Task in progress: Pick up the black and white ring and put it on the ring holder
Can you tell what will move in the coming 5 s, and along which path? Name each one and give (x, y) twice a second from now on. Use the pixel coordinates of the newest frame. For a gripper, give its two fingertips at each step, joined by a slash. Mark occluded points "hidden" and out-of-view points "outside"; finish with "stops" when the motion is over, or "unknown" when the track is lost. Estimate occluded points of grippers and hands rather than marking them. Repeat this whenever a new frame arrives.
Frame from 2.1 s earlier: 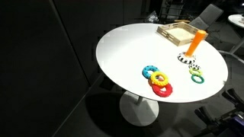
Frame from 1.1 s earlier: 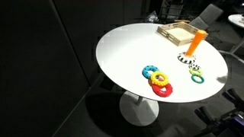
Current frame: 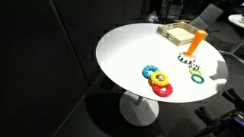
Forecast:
gripper: outside outside outside outside/(232, 59) (231, 57)/(218, 60) (219, 60)/(206, 62) (214, 62)/(201, 64) (214, 63)/(201, 65) (212, 64)/(199, 66) (208, 64)/(195, 66) (205, 65)/(193, 67)

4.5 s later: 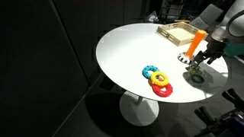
black and white ring: (194, 67) (194, 67) (194, 66) (193, 66) (191, 65) (188, 65) (185, 66) (185, 66) (184, 65) (183, 64) (183, 63)
gripper: (208, 64)/(195, 66) (205, 65)/(193, 67) (204, 66)/(191, 69) (201, 68)/(193, 70) (196, 67)/(195, 67) (195, 62)/(195, 62) (198, 60)/(192, 61) (200, 60)/(188, 63) (197, 63)/(185, 66) (192, 63)/(182, 66) (190, 64)/(183, 66)

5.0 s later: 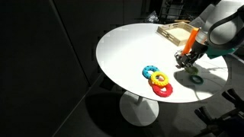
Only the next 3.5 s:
black and white ring: (183, 63) (183, 58) (188, 43) (193, 33) (196, 31) (193, 39) (190, 47) (188, 51)
gripper: (190, 64)/(183, 66) (190, 59)/(182, 61) (192, 45)/(184, 47) (199, 31)/(190, 33) (203, 27)/(194, 29) (206, 29)/(197, 31) (206, 33)/(196, 35) (207, 37)/(194, 39)

